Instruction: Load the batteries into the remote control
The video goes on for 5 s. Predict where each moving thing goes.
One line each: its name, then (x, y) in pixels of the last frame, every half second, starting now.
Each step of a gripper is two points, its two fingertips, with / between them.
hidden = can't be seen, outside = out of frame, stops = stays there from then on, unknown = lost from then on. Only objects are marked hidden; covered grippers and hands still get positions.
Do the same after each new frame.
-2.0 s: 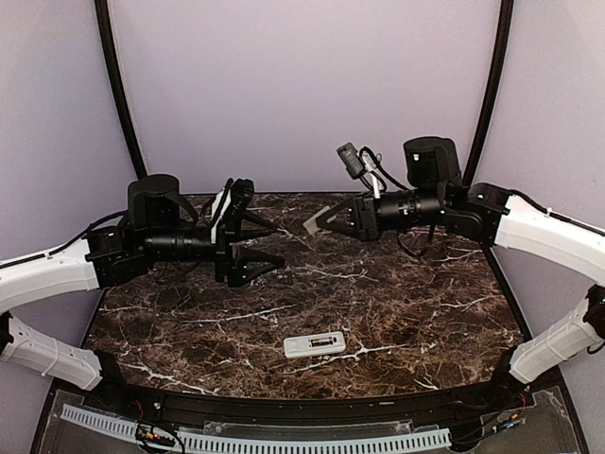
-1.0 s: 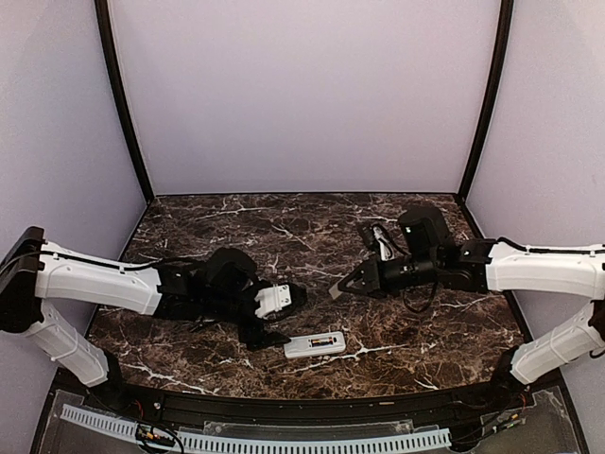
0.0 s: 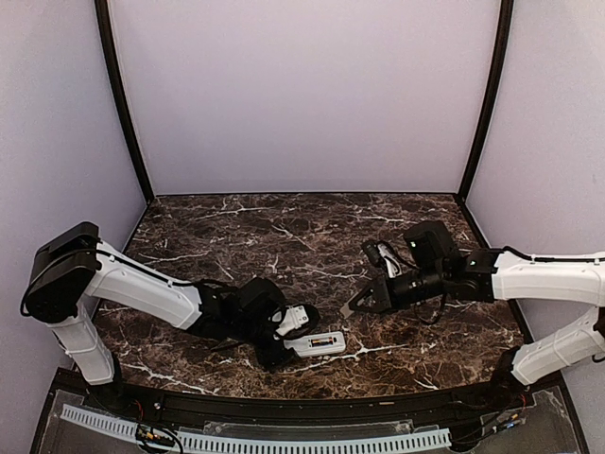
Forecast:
grey battery cover: (349, 308) (352, 305) (352, 307) (346, 310) (329, 322) (315, 331) (313, 326) stops
robot's left gripper: (288, 334)/(298, 360) (297, 334)/(308, 358) (292, 342)/(300, 362) (288, 346)/(297, 364) (278, 346)/(291, 374) (270, 328)/(283, 357) (289, 319)/(300, 348) (303, 318)/(310, 338) (309, 319)/(313, 333) stops
robot's right gripper: (351, 305)/(353, 305) (354, 301)/(355, 301) (356, 304)/(358, 304) (346, 305)/(348, 306) (332, 320)/(333, 321) (316, 328)/(318, 328) (313, 323)/(315, 324) (311, 322)/(313, 323) (311, 322)/(312, 323) (311, 322)/(312, 323) (311, 314)/(319, 317)

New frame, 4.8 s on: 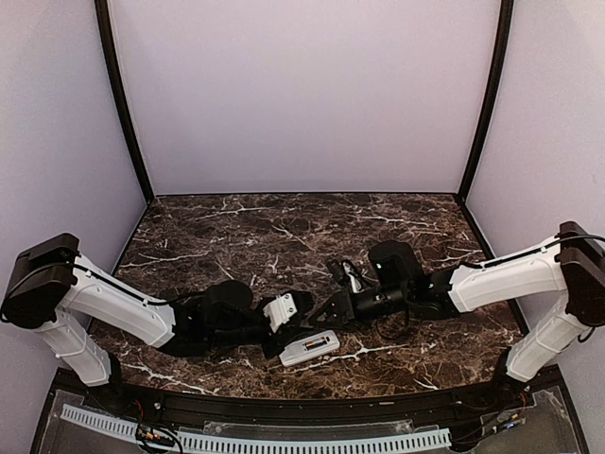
grey battery cover: (311, 324) (313, 324) (312, 325) (311, 327) (312, 332) (313, 337) (314, 340) stops
robot's left gripper: (309, 320)/(312, 330) (309, 323)/(313, 333) (310, 323)/(313, 333) (296, 322)/(305, 346) (276, 343)/(287, 370) (279, 343)/(289, 367) (280, 345)/(288, 367) (280, 346)/(288, 367) (281, 346)/(289, 366) (291, 340)/(300, 367) (304, 336)/(310, 355)
robot's right gripper: (310, 322)/(315, 324) (314, 317)/(321, 319) (315, 323)/(316, 324) (317, 324)/(317, 324) (318, 330)/(318, 330) (318, 334)/(318, 334) (318, 338)/(319, 338) (317, 339)/(317, 339) stops

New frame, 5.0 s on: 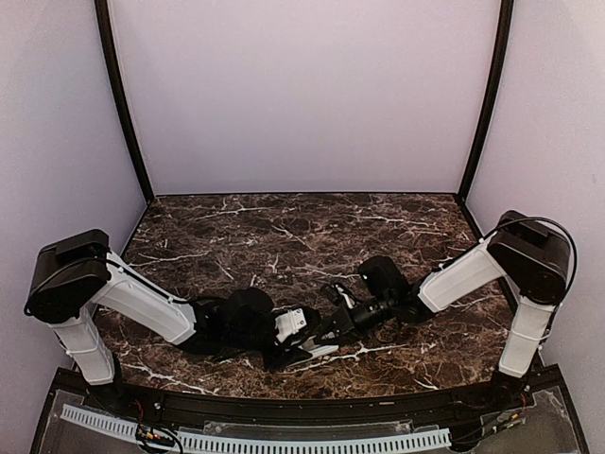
robot's right gripper: (316, 342)/(316, 342) (316, 342)/(316, 342) (316, 342)/(316, 343) (315, 342)/(316, 343) (314, 344)/(317, 345) (316, 340)/(321, 342) (320, 340)/(325, 341) (323, 329)/(329, 329) (323, 334)/(326, 334) stops

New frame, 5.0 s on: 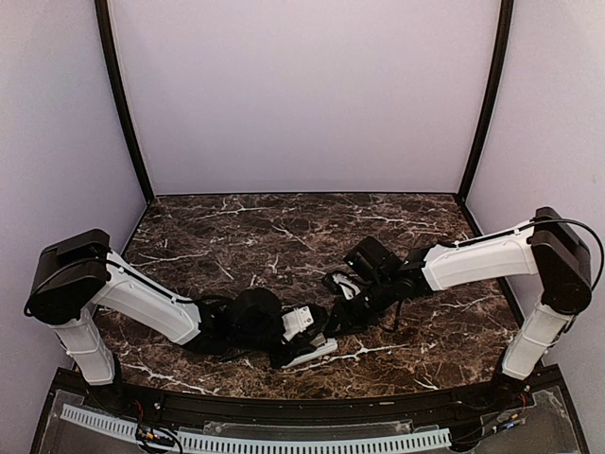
robot's left gripper: (309, 339)/(313, 348) (309, 339)/(313, 348) (309, 339)/(313, 348) (309, 339)/(313, 349) (303, 336)/(310, 357) (307, 341)/(310, 347) (312, 344)/(313, 344) (303, 331)/(306, 336) (257, 284)/(278, 303) (209, 261)/(243, 275) (204, 263)/(238, 277)
robot's right gripper: (325, 335)/(328, 335) (324, 336)/(326, 336) (324, 338)/(325, 338) (323, 337)/(324, 337) (323, 338)/(324, 338) (322, 338)/(324, 338) (321, 337)/(325, 337) (321, 331)/(322, 331) (306, 337)/(313, 335) (287, 354)/(286, 327) (292, 370)/(285, 344)

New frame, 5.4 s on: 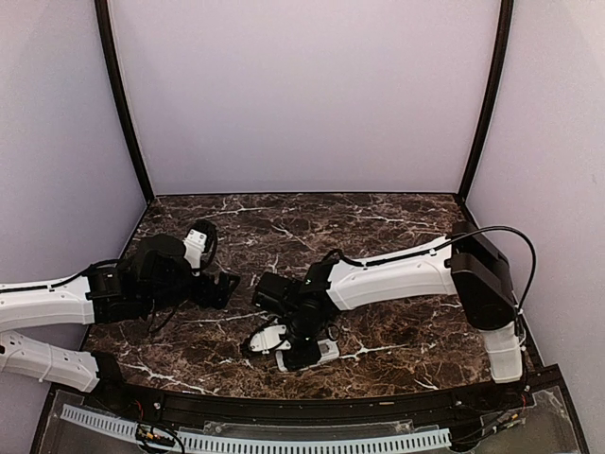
white remote control: (307, 355) (298, 325) (291, 290) (276, 249) (274, 243) (324, 352) (333, 369) (335, 372) (335, 372) (335, 374) (318, 344)
grey battery cover: (317, 350) hidden hidden hidden hidden (316, 354) (328, 361) (331, 362) hidden hidden hidden
robot's left gripper: (205, 264)/(238, 279) (203, 257)/(233, 271) (221, 253)/(243, 273) (260, 238)/(268, 277) (270, 237)/(277, 264) (276, 246)/(277, 250) (256, 247)/(262, 254) (235, 241)/(255, 255) (232, 243)/(255, 260) (229, 240)/(250, 258) (234, 245)/(247, 276)
robot's right gripper: (292, 370)/(287, 352) (283, 355)/(281, 337) (278, 287)/(280, 270) (270, 242)/(268, 225) (270, 234)/(267, 216) (270, 228)/(269, 218) (291, 236)/(303, 229) (305, 353)/(343, 336) (319, 387)/(352, 367) (327, 383)/(344, 372) (313, 355)/(327, 345)

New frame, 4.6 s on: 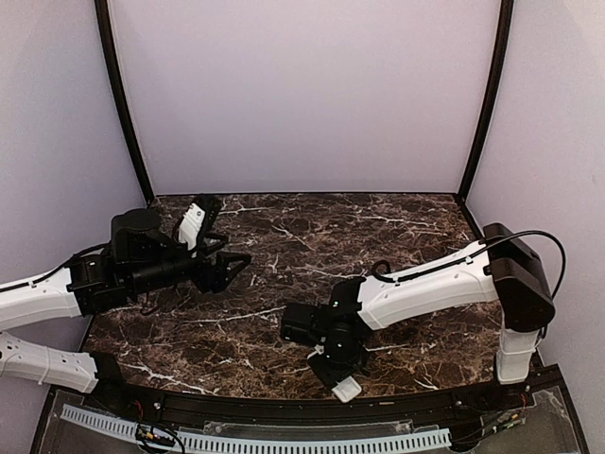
white remote control: (335, 375) (313, 336) (297, 319) (292, 324) (292, 324) (293, 280) (282, 213) (276, 199) (274, 201) (311, 221) (361, 284)
robot's left gripper: (228, 239)/(249, 258) (245, 257)/(251, 296) (282, 307)/(266, 338) (291, 309)/(279, 329) (286, 310)/(281, 318) (287, 289)/(288, 301) (271, 210)/(280, 216) (269, 207)/(279, 212) (269, 208)/(278, 214) (248, 207)/(287, 237) (208, 216)/(249, 234)
robot's right gripper: (327, 383)/(344, 372) (309, 343)/(322, 333) (293, 327)/(303, 318) (285, 334)/(294, 324) (282, 335)/(291, 324) (310, 247)/(331, 224) (296, 204)/(324, 197) (260, 189)/(288, 186) (257, 187)/(274, 186) (280, 207)/(297, 207) (356, 291)/(374, 288)

